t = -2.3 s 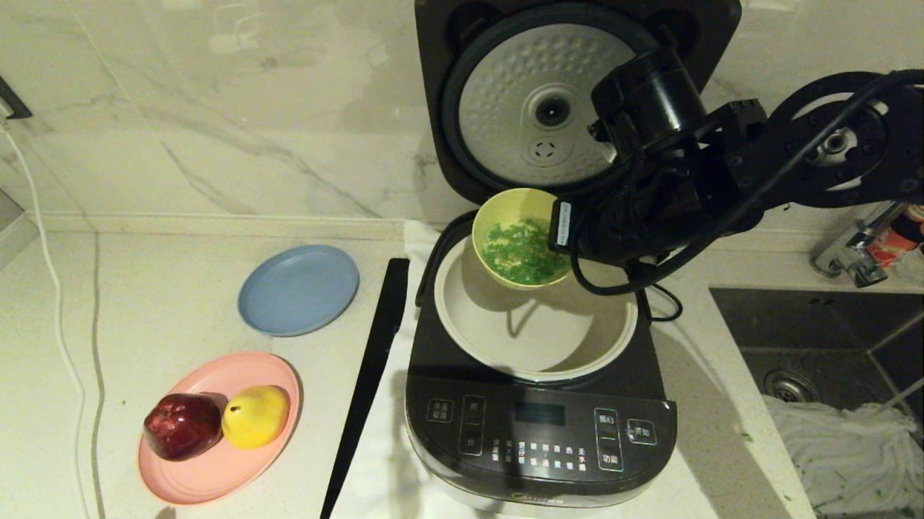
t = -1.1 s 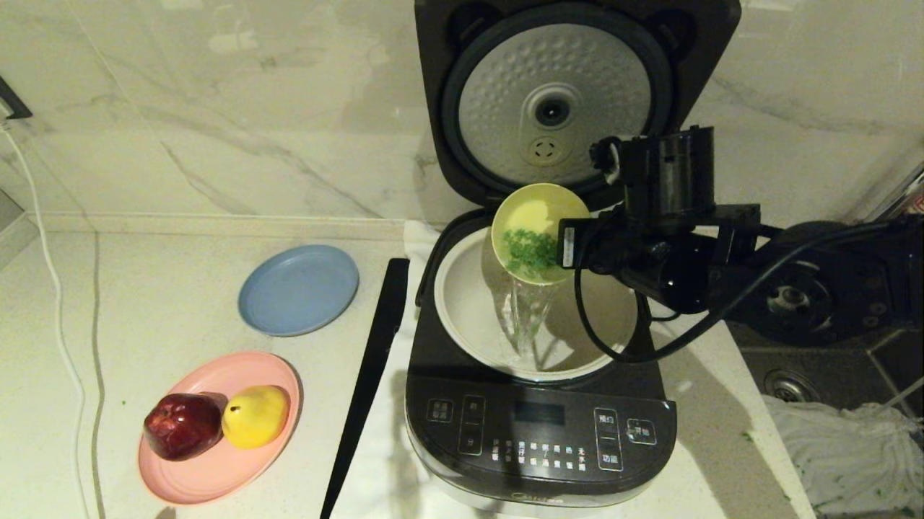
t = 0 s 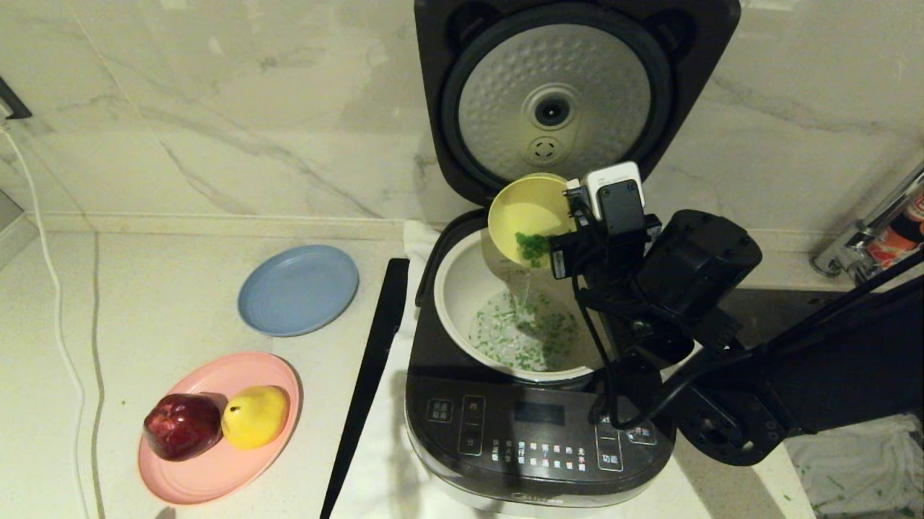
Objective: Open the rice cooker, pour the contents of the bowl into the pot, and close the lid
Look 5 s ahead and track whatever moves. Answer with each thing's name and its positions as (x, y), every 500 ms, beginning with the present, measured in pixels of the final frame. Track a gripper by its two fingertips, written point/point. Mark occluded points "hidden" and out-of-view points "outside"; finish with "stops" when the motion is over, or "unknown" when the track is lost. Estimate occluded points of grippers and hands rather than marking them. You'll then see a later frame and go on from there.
yellow bowl: (537, 226) (540, 219) (541, 216) (541, 213) (554, 186) (600, 190) (696, 283) (846, 335) (915, 333) (921, 343) hidden
black robot gripper: (546, 251)/(556, 255) (548, 246)/(558, 250) (548, 244)/(558, 249) (547, 239)/(557, 243) (563, 207)/(574, 212) (615, 198)/(628, 204) (715, 270)/(729, 281) (834, 329)/(847, 343) outside outside outside

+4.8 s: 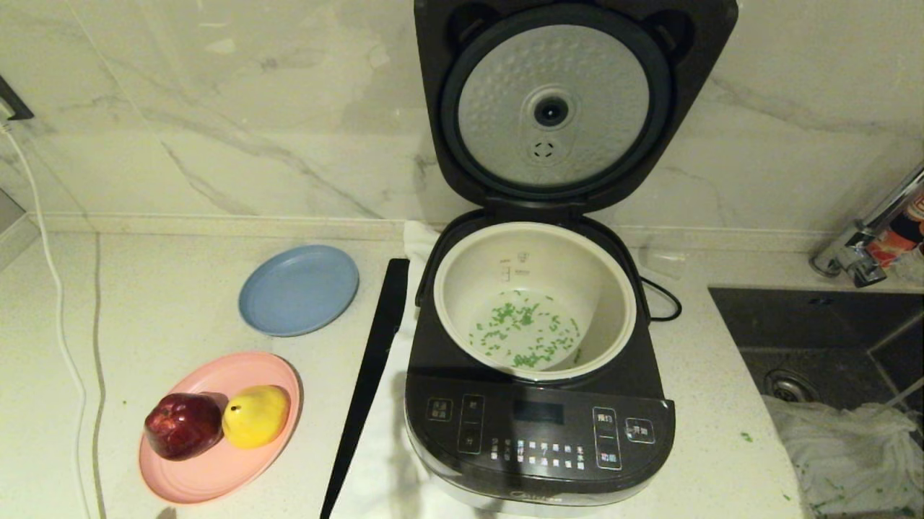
yellow bowl: hidden hidden hidden hidden hidden hidden hidden (921, 330) (905, 326) (829, 304) (742, 281)
black robot gripper: outside outside outside outside outside outside outside outside outside (849, 324)/(860, 335) (764, 292)/(776, 304)

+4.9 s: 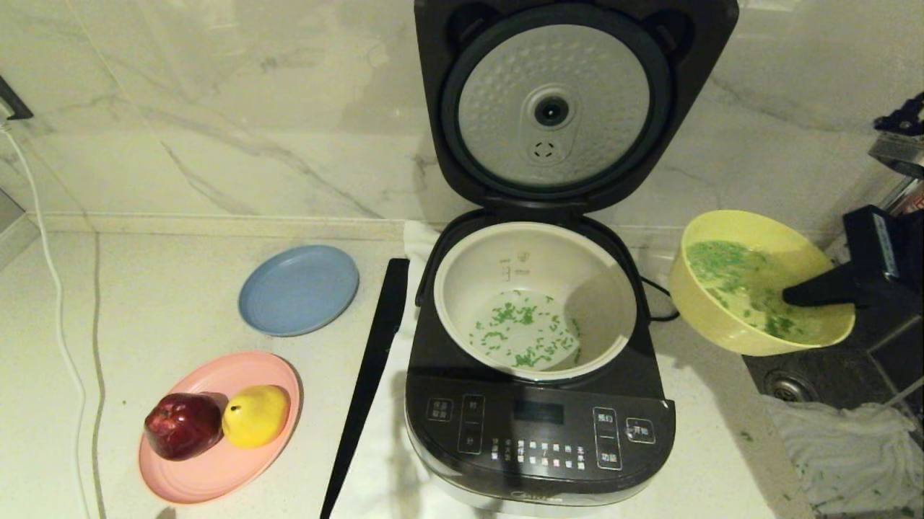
yellow bowl: (761, 284) (627, 265) (546, 254) (537, 246) (528, 238) (522, 235) (516, 233) (519, 217) (515, 230) (507, 241) (506, 237)
black robot gripper: (783, 296)/(794, 308) (654, 270)/(665, 281) (572, 258)/(583, 265) (556, 250)/(566, 256) (540, 242)/(550, 247) (529, 248)/(539, 252) (518, 253)/(528, 257) (521, 243)/(532, 247) (520, 259)/(530, 263) (513, 271)/(523, 275) (514, 269)/(524, 274)

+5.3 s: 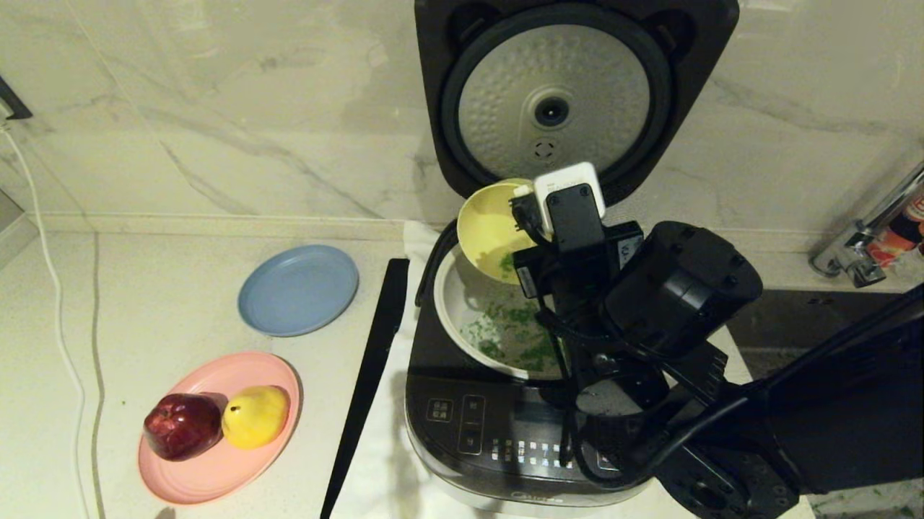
yellow bowl: (508, 234) (513, 226) (518, 228) (536, 212) (559, 231) (605, 258) (728, 308) (843, 336) hidden hidden hidden
black robot gripper: (517, 267)/(527, 271) (521, 259)/(531, 264) (525, 261)/(536, 265) (543, 243)/(555, 247) (573, 251)/(586, 255) (637, 249)/(649, 261) (753, 312)/(765, 325) (872, 349)/(884, 363) outside outside outside

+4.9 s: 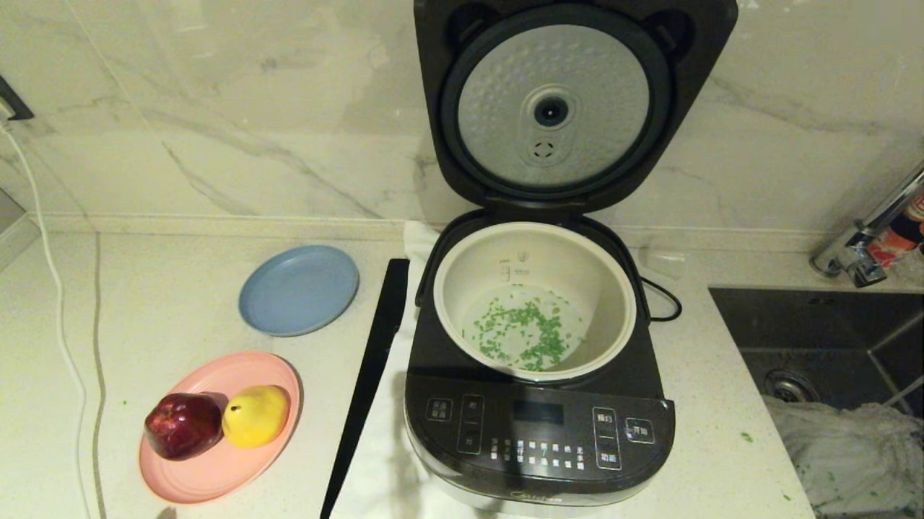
yellow bowl: hidden hidden hidden hidden hidden hidden hidden (913, 346) (872, 344) (818, 339) (700, 299)
black robot gripper: outside outside outside outside outside outside outside outside (900, 368)/(909, 381) (843, 357)/(853, 371) (726, 310)/(736, 322)

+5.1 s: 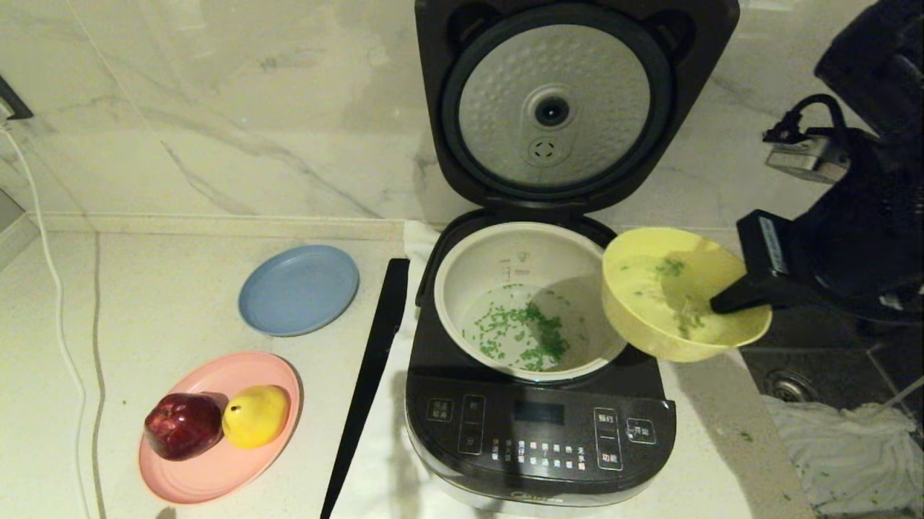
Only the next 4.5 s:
yellow bowl: (684, 294) (573, 256) (547, 242) (531, 231) (536, 227) (533, 228) (528, 230) (522, 221) (525, 211) (520, 209)
black robot gripper: (710, 304)/(720, 316) (601, 266)/(610, 274) (568, 249)/(577, 256) (546, 236)/(556, 242) (544, 235)/(554, 240) (535, 240)/(545, 244) (526, 252)/(536, 256) (522, 248)/(532, 252) stops

